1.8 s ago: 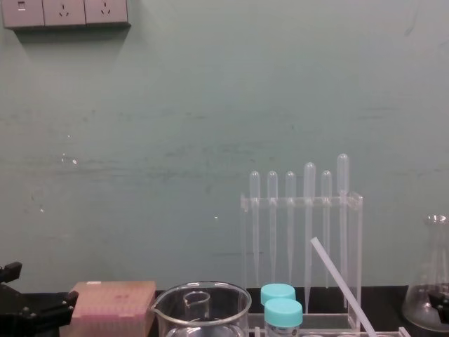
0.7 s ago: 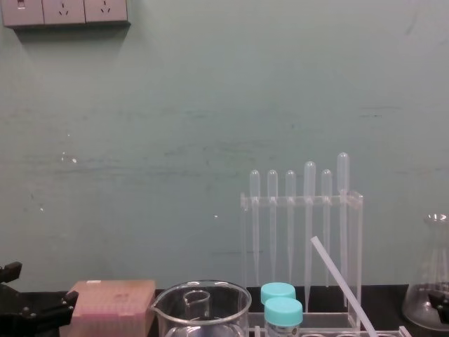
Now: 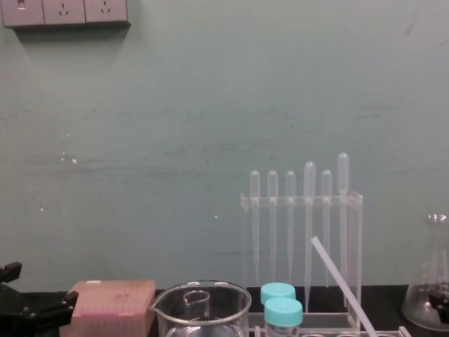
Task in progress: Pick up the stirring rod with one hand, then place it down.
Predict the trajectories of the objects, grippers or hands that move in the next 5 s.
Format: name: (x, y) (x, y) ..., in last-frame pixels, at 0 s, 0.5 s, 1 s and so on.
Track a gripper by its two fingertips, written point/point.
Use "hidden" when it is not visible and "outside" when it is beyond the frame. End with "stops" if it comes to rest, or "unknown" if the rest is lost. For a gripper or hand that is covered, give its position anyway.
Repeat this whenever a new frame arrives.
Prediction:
white plastic stirring rod: (365, 321) (365, 321) (365, 321) (365, 321) (364, 320) (364, 320) (364, 321) (365, 321) (371, 280) (381, 213) (390, 177)
right black gripper: (431, 299)/(448, 277) (434, 245)/(448, 219) (359, 229)/(393, 196) (317, 254)/(354, 227) (305, 283)/(338, 262) (306, 287)/(334, 269) (312, 284)/(331, 271) (319, 280)/(328, 274) (333, 235)/(339, 230) (353, 162)/(359, 157) (368, 122)/(375, 116)

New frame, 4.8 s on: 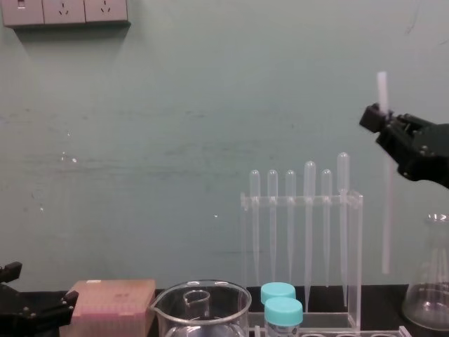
white plastic stirring rod: (387, 173) (395, 183) (403, 193) (406, 197) (406, 197) (406, 197) (406, 197) (406, 197) (406, 197) (406, 197) (404, 201)
right black gripper: (365, 118)/(371, 112) (373, 127)/(380, 122) (382, 137)/(389, 132) (385, 140)/(392, 135) (385, 140)/(392, 135) (385, 140)/(392, 135) (385, 140)/(392, 135) (385, 140)/(392, 135) (385, 140)/(392, 135) (385, 140)/(392, 135) (381, 143)/(388, 138)

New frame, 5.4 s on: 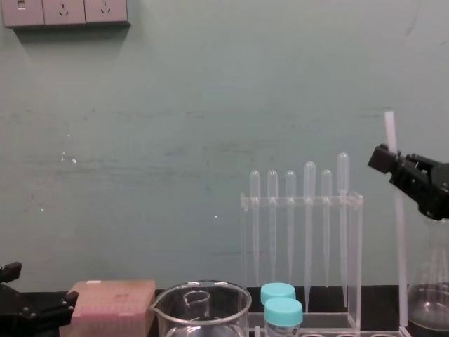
white plastic stirring rod: (400, 218) (383, 257) (372, 293) (370, 311) (370, 310) (367, 316) (365, 321) stops
right black gripper: (373, 158)/(379, 153) (349, 199)/(356, 194) (335, 241)/(340, 235) (330, 260)/(336, 255) (330, 259)/(336, 253) (323, 265)/(337, 248) (318, 257)/(339, 230) (336, 214)/(363, 182) (414, 226)/(448, 198) (418, 282)/(448, 260) (419, 279)/(448, 258)

